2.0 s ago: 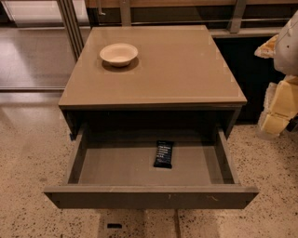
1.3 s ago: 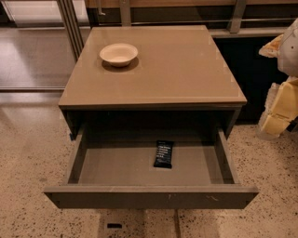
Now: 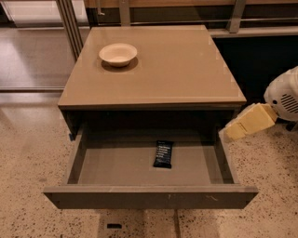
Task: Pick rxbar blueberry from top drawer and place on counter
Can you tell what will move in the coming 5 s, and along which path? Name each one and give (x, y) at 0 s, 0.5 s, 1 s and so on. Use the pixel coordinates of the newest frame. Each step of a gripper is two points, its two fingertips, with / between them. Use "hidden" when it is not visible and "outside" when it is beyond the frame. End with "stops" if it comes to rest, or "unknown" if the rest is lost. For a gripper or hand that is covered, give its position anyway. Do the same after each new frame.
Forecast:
robot gripper with yellow fingers: (223, 137)/(247, 111) (206, 132)/(212, 124) (190, 128)/(193, 123) (183, 127)/(185, 124) (181, 134)/(183, 130) (178, 138)/(180, 134) (176, 143)/(177, 139) (165, 145)/(167, 141) (155, 147)/(156, 144) stops

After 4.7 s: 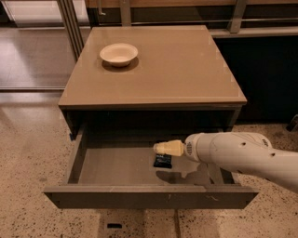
robot gripper with yellow fingers: (155, 149)/(157, 145) (155, 149)/(157, 145) (157, 147)/(159, 144) (152, 144)/(154, 140) (147, 142)/(149, 139) (144, 142)/(146, 139) (143, 141)/(145, 138) (141, 141)/(143, 138) (139, 145)/(141, 141) (138, 148)/(140, 144) (138, 149)/(140, 146)

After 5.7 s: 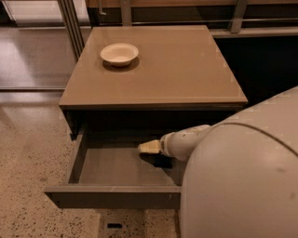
dark blue rxbar snack bar: (164, 154) (164, 154) (164, 154) (165, 154) (167, 153) (168, 153) (169, 152) (160, 151) (152, 149) (150, 149) (151, 142)
robot gripper with yellow fingers: (140, 150)/(142, 146) (142, 149)/(144, 145) (143, 149)/(146, 145) (155, 146)/(159, 142) (162, 145)/(166, 142) (164, 145)/(166, 142) (164, 144)/(167, 142) (155, 143)/(158, 140) (146, 141)/(149, 139) (144, 141)/(147, 138) (145, 134)/(149, 132)

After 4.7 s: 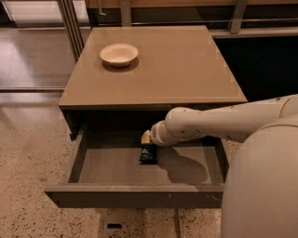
dark blue rxbar snack bar: (149, 149) (152, 141) (155, 137) (152, 135) (142, 135) (141, 129) (142, 120) (144, 100) (151, 88) (160, 78) (170, 69)
robot gripper with yellow fingers: (143, 141)/(147, 138) (146, 133)/(149, 130) (149, 129)/(152, 126) (145, 126)/(148, 124) (134, 125)/(136, 123) (131, 118)/(134, 115) (133, 110)/(136, 107) (134, 90)/(137, 87) (142, 77)/(145, 74) (153, 68)/(156, 65) (164, 59)/(166, 56)

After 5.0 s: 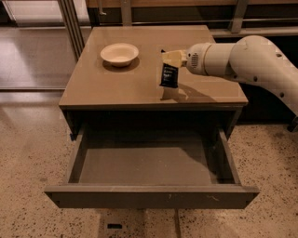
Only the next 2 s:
dark blue rxbar snack bar: (170, 69) (189, 73) (208, 76) (214, 79) (210, 86)
robot gripper with yellow fingers: (164, 59)/(166, 56) (184, 62)/(186, 59) (203, 65)/(205, 62) (210, 66)/(212, 63) (205, 68)/(208, 64)

